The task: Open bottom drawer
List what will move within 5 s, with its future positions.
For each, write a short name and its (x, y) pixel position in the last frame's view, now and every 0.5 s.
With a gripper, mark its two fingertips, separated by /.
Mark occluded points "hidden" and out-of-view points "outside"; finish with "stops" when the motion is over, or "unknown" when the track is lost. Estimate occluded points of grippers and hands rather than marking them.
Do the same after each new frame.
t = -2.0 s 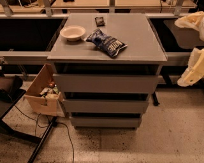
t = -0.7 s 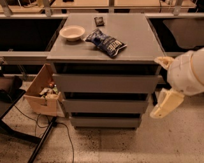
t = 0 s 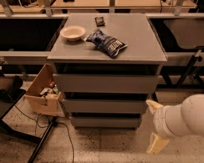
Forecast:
robot gripper with yellow fingers: (147, 102)/(148, 152) (147, 104)/(150, 154) (144, 105)/(147, 151) (140, 105)/(140, 144) (139, 104)/(138, 137) (138, 103)/(139, 135) (138, 105)/(141, 138) (132, 116)/(137, 147) (127, 124)/(132, 152) (124, 122)/(128, 149) (122, 120)/(126, 145)

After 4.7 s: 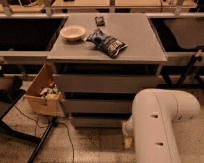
gray drawer: (106, 120) (106, 120) (106, 120) (105, 122) (105, 124) (105, 125) (105, 125) (105, 126) (105, 127) stops
robot gripper with yellow fingers: (122, 121)/(127, 148) (121, 119)/(125, 143) (120, 117)/(123, 138) (121, 120)/(124, 140) (122, 122)/(125, 142) (123, 125)/(127, 143) (125, 126)/(129, 144) (127, 127)/(131, 145) (128, 128)/(132, 146) (129, 130)/(133, 147) (129, 130)/(133, 147)

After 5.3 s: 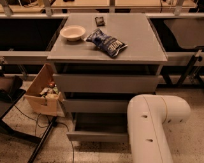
gray drawer: (105, 128) (105, 128) (105, 128) (105, 131) (105, 135) (105, 138) stops
robot gripper with yellow fingers: (129, 130)/(133, 147) (129, 130)/(132, 148) (130, 132)/(132, 153) (130, 139)/(129, 156) (131, 146)/(130, 159) (132, 151)/(132, 161) (134, 153)/(134, 162) (135, 153)/(135, 162) (137, 154)/(136, 162) stops

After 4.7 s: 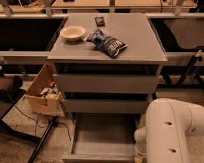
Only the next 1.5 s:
robot gripper with yellow fingers: (137, 154)/(137, 162) (137, 154)/(137, 162) (139, 156)/(138, 162) (140, 157)/(140, 162)

